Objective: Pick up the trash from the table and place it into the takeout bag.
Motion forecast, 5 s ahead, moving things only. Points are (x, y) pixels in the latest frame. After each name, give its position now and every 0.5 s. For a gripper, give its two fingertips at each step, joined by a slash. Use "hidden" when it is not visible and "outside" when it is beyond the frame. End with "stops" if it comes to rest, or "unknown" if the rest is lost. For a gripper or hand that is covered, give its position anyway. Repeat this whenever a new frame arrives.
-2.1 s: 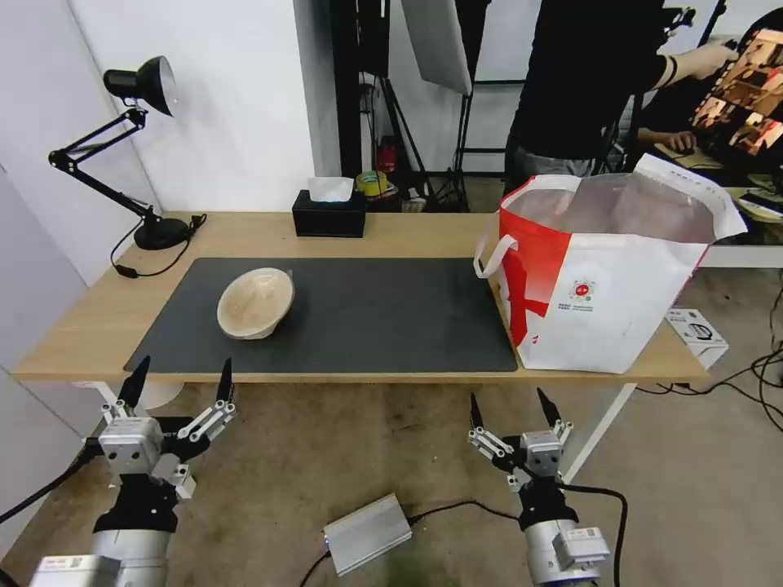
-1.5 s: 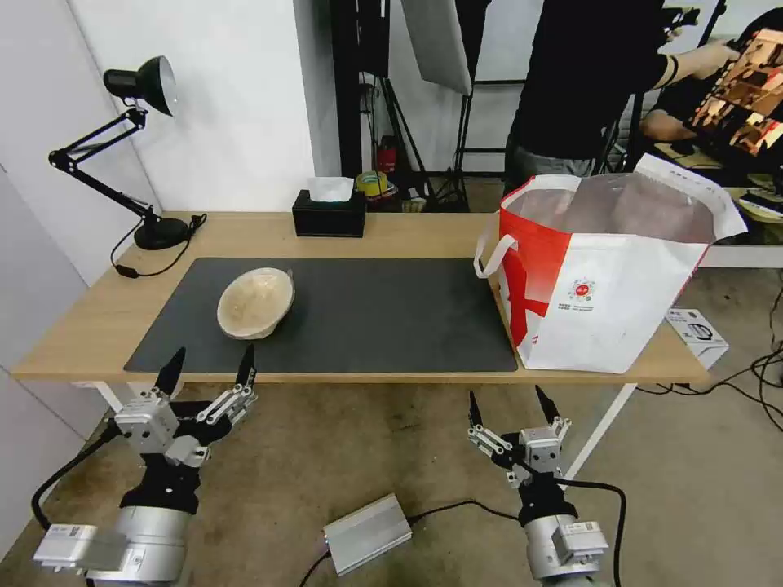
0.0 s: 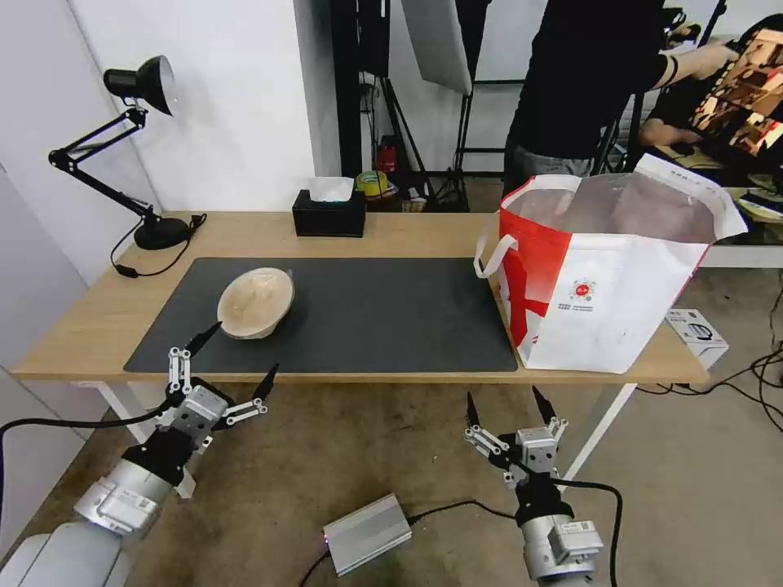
robot's left gripper: (216, 326)/(277, 368) (220, 331)/(276, 373) (219, 346)/(272, 386) (202, 331)/(256, 371) (196, 320)/(252, 361) (192, 325)/(244, 364) (181, 324)/(231, 363) (178, 324)/(226, 361) (176, 316)/(223, 354) (177, 309)/(223, 347) (186, 311)/(230, 349)

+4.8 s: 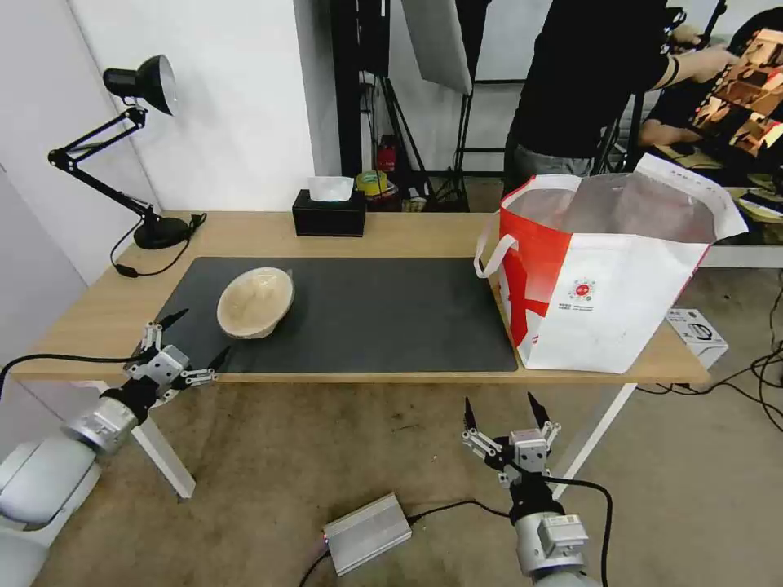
robot's left gripper: (183, 311)/(229, 349) (187, 309)/(231, 347) (191, 303)/(233, 341) (195, 299)/(237, 337) (200, 294)/(242, 333) (209, 290)/(250, 328) (213, 291)/(253, 329) (225, 292)/(265, 331) (235, 300)/(273, 339) (237, 308)/(274, 345) (229, 313)/(265, 350)

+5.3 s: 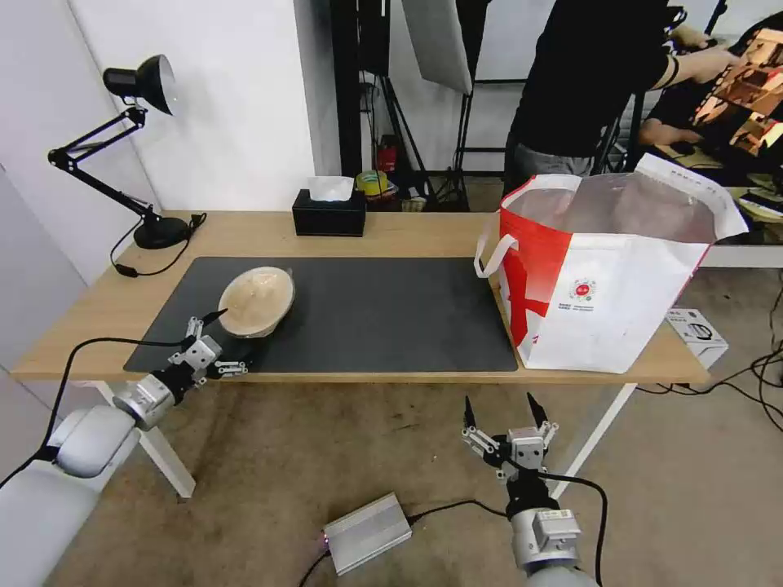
beige disposable bowl: (256, 303) (256, 303) (256, 303) (256, 303) (256, 303) (256, 303) (257, 301) (258, 299) (252, 295) (243, 293) (245, 293)
robot's left gripper: (224, 311)/(261, 347) (216, 307)/(253, 344) (218, 307)/(254, 344) (219, 307)/(254, 344) (217, 302)/(252, 339) (217, 299)/(252, 337) (226, 300)/(250, 327) (236, 305)/(250, 320) (240, 311)/(253, 325) (247, 317)/(249, 320) (246, 319)/(246, 319)

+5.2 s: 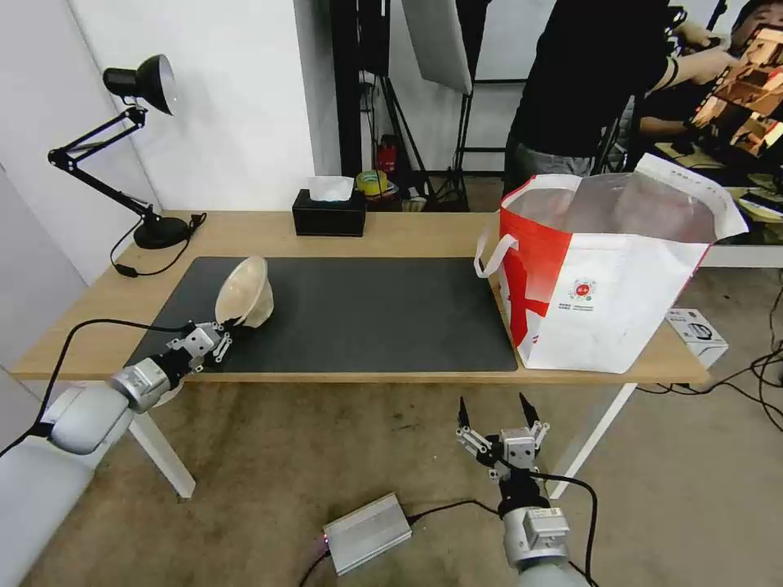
beige disposable bowl: (246, 293) (246, 277) (258, 259) (291, 233) (329, 209) (363, 189) (395, 171) (442, 169) (482, 159) (514, 155) (533, 155)
robot's left gripper: (246, 317)/(246, 317) (245, 301)/(245, 302) (256, 284)/(256, 284) (289, 264)/(289, 264) (328, 239)/(328, 239) (351, 215)/(351, 215) (386, 203)/(386, 203) (431, 199)/(432, 200) (470, 190)/(470, 191) (498, 186)/(498, 186) (515, 188)/(515, 189)
robot's right gripper: (521, 396)/(463, 400) (519, 395)/(460, 399) (517, 393)/(458, 398) (504, 394)/(445, 401) (496, 399)/(438, 407) stops

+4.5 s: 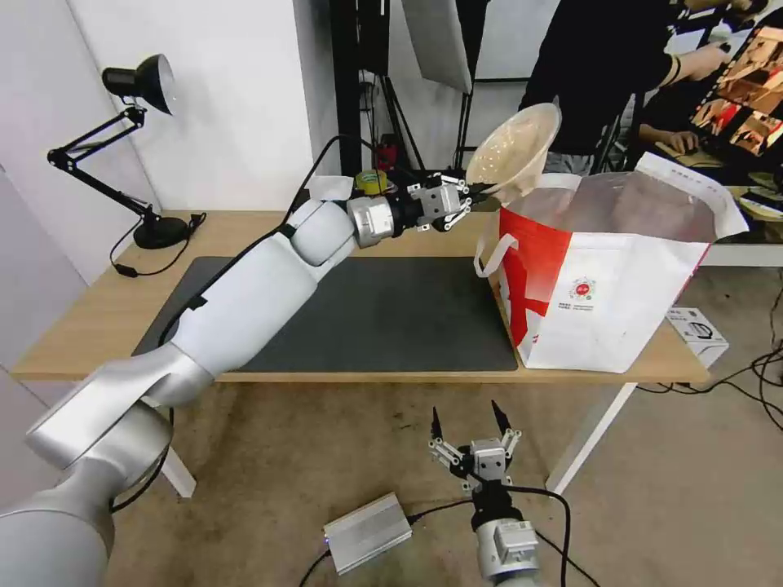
beige disposable bowl: (514, 155) (533, 155) (557, 160) (556, 169) (554, 178) (561, 185) (570, 191) (577, 197) (584, 203) (587, 205) hidden
robot's left gripper: (498, 186)/(498, 186) (515, 188)/(515, 189) (537, 192)/(537, 192) (538, 200)/(538, 200) (536, 208)/(536, 209) (538, 206)/(538, 207) (550, 192)/(549, 202) (566, 172)/(562, 216) (576, 160)/(569, 224) (595, 146)/(586, 215) (608, 151)/(595, 222)

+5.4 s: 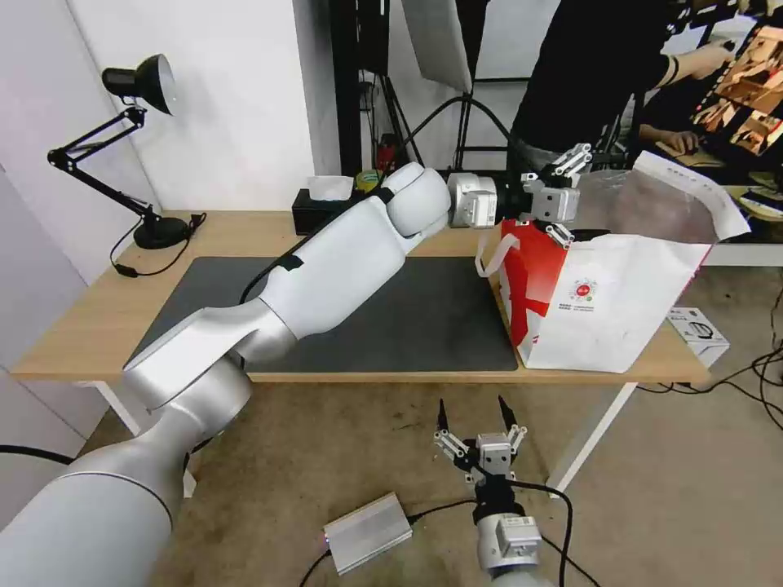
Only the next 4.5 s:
robot's left gripper: (622, 160)/(605, 234) (629, 143)/(611, 221) (574, 70)/(573, 155) (479, 7)/(511, 87) (373, 15)/(428, 71) (247, 89)/(311, 128) (195, 175)/(262, 199) (184, 254)/(252, 269) (175, 308)/(247, 318) (179, 350)/(252, 352)
robot's right gripper: (501, 399)/(443, 402) (504, 397)/(445, 399) (510, 393)/(451, 395) (515, 390)/(455, 392) (521, 386)/(461, 387) (528, 384)/(467, 385) (531, 382)/(470, 384) (532, 379)/(471, 381) (533, 378)/(472, 381) (539, 378)/(476, 381)

